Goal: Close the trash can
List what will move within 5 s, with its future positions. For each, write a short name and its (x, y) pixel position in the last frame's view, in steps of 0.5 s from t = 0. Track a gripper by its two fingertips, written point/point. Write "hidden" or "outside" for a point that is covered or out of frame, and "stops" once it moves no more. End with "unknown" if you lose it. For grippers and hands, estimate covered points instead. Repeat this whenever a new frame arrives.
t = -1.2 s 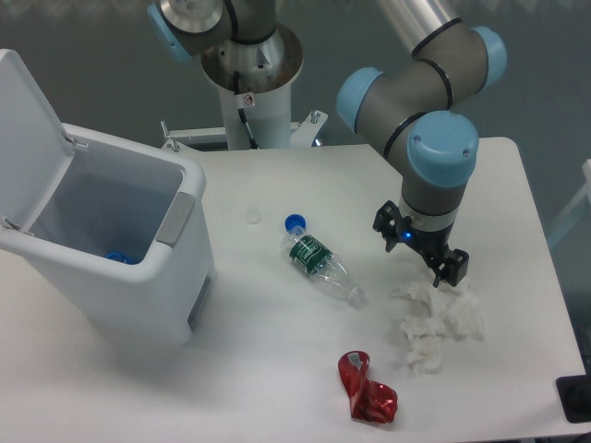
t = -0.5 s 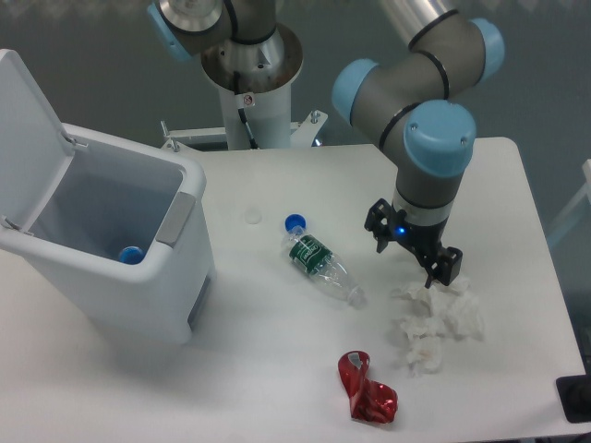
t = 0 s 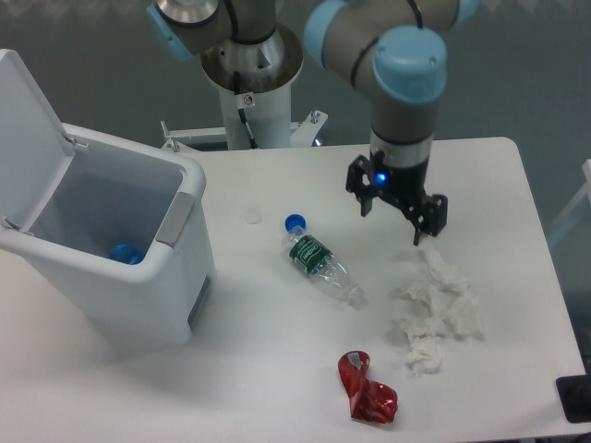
white trash can lid: (18, 142) (18, 142) (18, 142) (18, 142) (18, 142) (18, 142) (20, 142) (22, 143) (25, 144) (31, 147) (40, 152)
gripper: (416, 241)/(368, 214) (360, 191)/(305, 175) (225, 131)/(211, 127) (89, 67)/(89, 67) (6, 35)/(6, 35) outside outside outside outside (13, 73)/(13, 73) (38, 90)/(38, 90)

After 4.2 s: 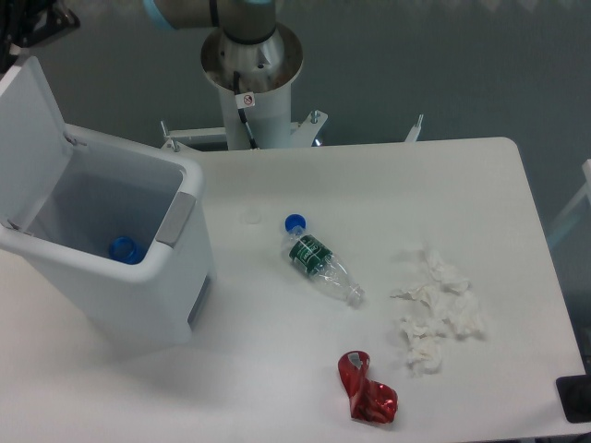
white trash can lid: (26, 144) (34, 149) (42, 154) (52, 160) (66, 171) (81, 185) (86, 192) (89, 197) (90, 198) (93, 198) (95, 197)
gripper: (1, 70)/(1, 70) (22, 79)/(22, 79) (48, 96)/(48, 96) (64, 101)/(64, 101) (88, 126)/(88, 126) (120, 167)/(120, 167) (141, 195)/(141, 195) (152, 211)/(152, 211) (156, 221)/(156, 221) (157, 224)/(157, 224) (216, 221)/(146, 199)

